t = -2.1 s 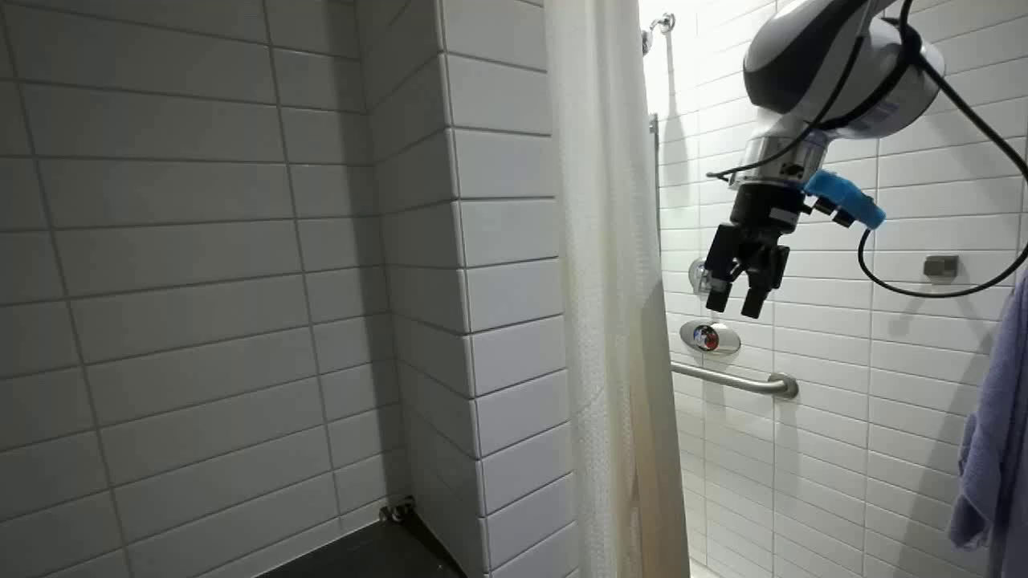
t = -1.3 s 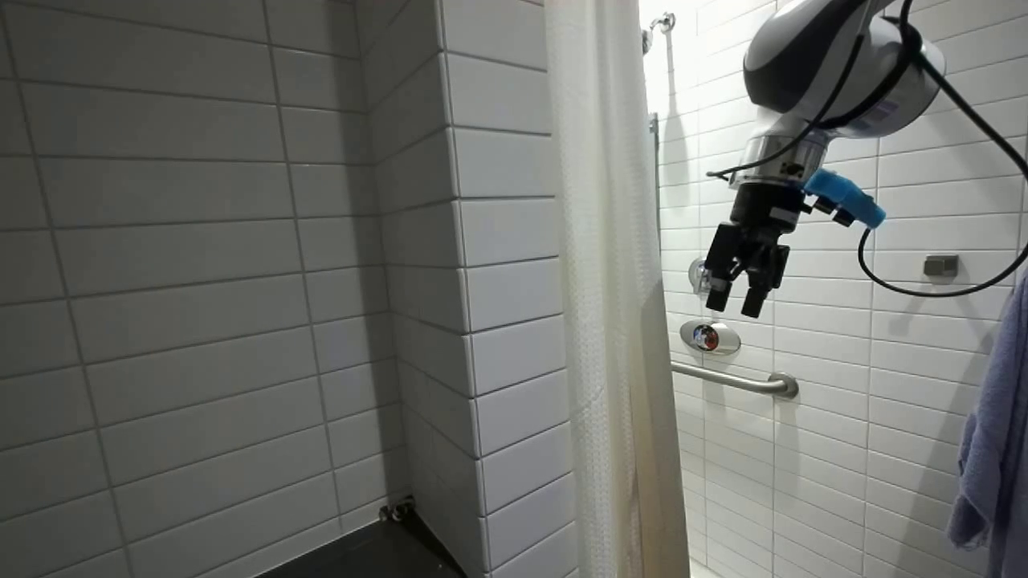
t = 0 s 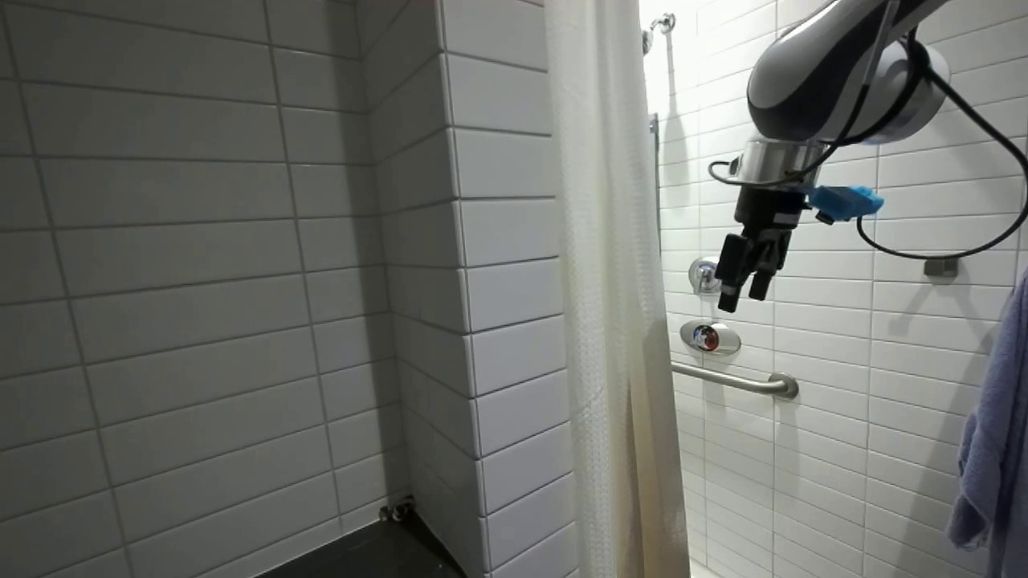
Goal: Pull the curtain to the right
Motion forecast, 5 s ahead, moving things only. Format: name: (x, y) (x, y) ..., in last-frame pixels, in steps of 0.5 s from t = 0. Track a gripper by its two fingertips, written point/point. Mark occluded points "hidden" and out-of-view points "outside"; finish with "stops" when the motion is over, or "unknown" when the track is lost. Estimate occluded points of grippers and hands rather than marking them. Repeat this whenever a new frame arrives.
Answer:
gripper: (755, 302)/(728, 313) (751, 292)/(728, 310) (737, 280)/(722, 304) (710, 278)/(710, 309) (695, 279)/(706, 315) (702, 275)/(718, 314) (689, 275)/(710, 318) stops

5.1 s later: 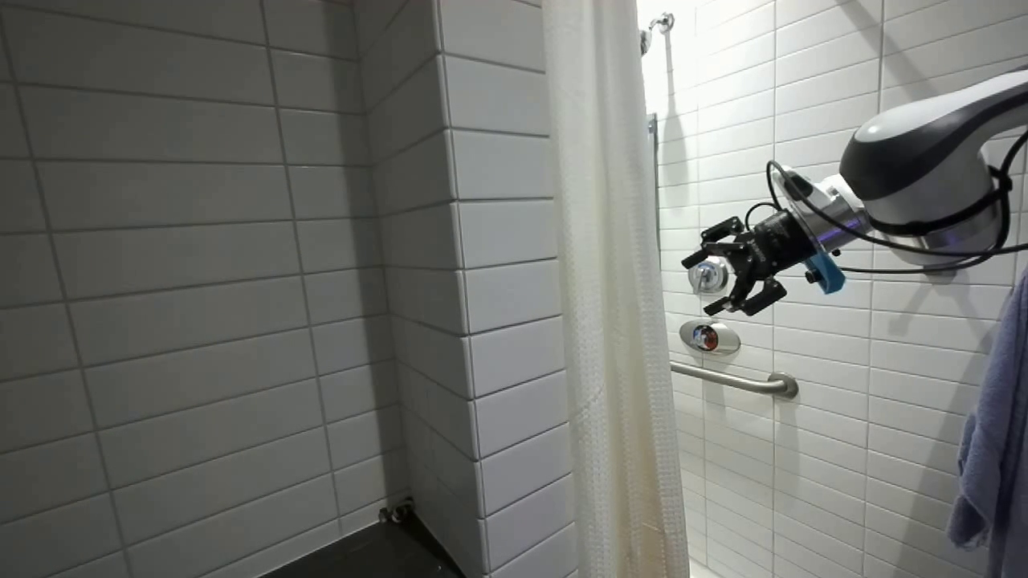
gripper: (684, 270)/(705, 313) (680, 268)/(701, 312) (681, 270)/(702, 313) (677, 257)/(698, 300) (678, 249)/(702, 289) (669, 229)/(694, 270) (645, 235)/(676, 276) (646, 246)/(680, 285) (648, 252)/(685, 290) (650, 260)/(691, 297) (663, 283)/(712, 314)

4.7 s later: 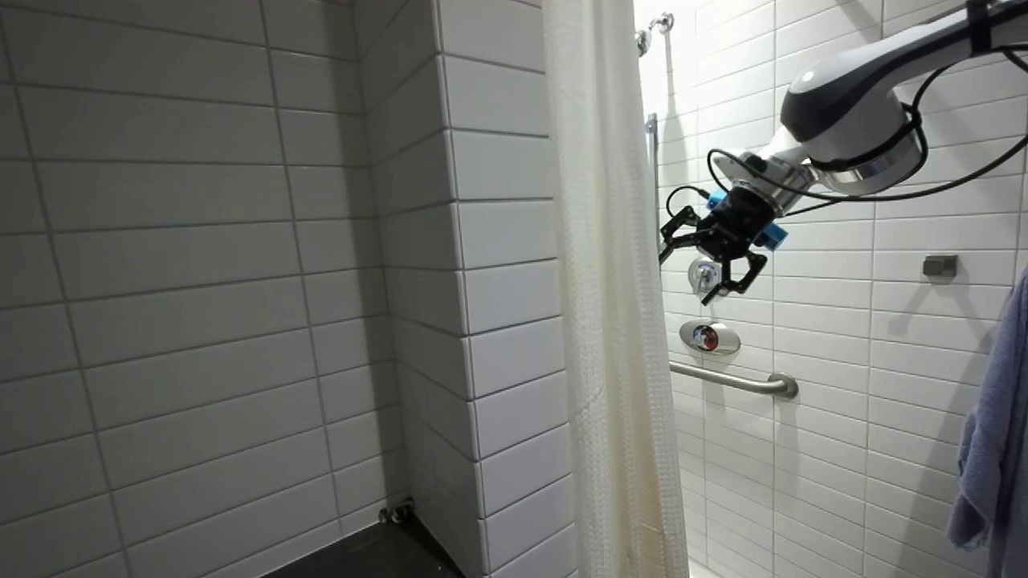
gripper: (657, 270)/(701, 305) (663, 287)/(713, 318) (659, 284)/(706, 314) (642, 270)/(684, 304) (618, 239)/(647, 276) (611, 218)/(627, 253) stops

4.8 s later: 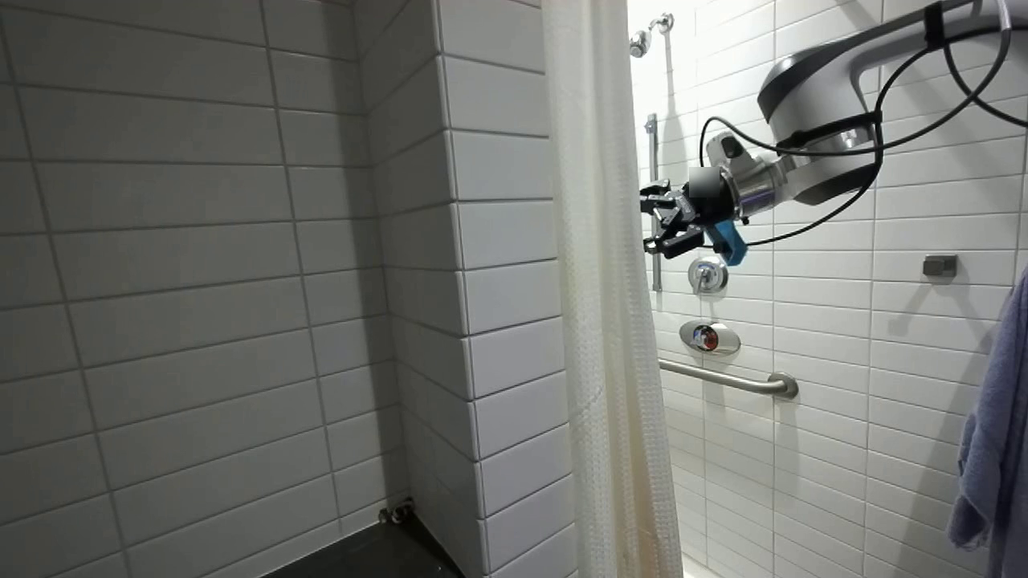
gripper: (611, 217)/(627, 252) (611, 217)/(627, 252) (613, 221)/(629, 255) (612, 237)/(621, 255) (614, 245)/(614, 246) (600, 249)/(600, 249) (585, 253)/(586, 253) (582, 257)/(583, 257) (582, 259)/(582, 259) (611, 259)/(612, 260) (633, 258)/(633, 258)

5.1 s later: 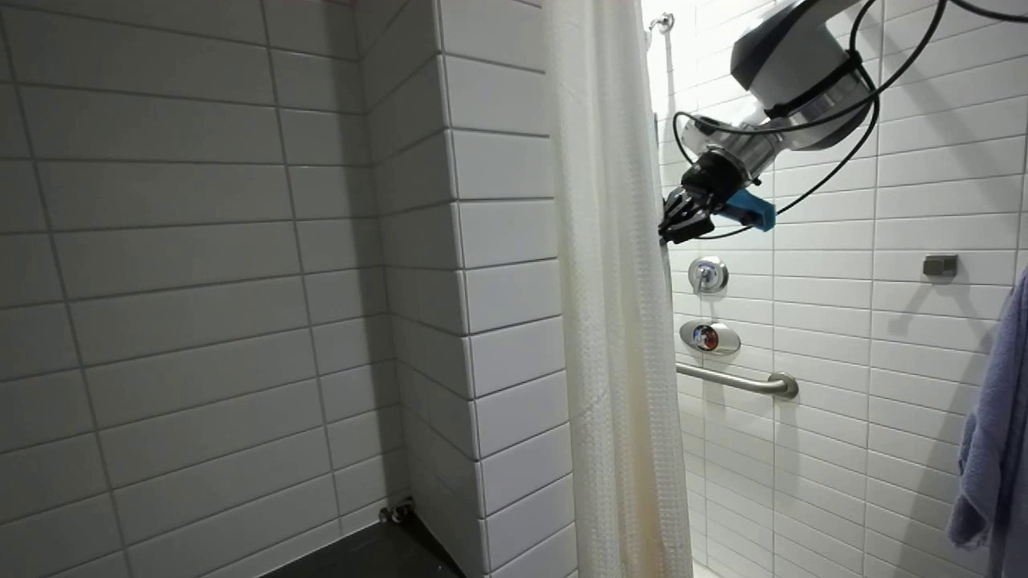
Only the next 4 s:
white shower curtain: (618, 289) (632, 289) (646, 289) (652, 289) (629, 289) (620, 289) stops
gripper: (639, 256)/(639, 257) (673, 249)/(673, 249) (695, 241)/(696, 241) (711, 231)/(711, 231) (727, 238)/(729, 245) stops

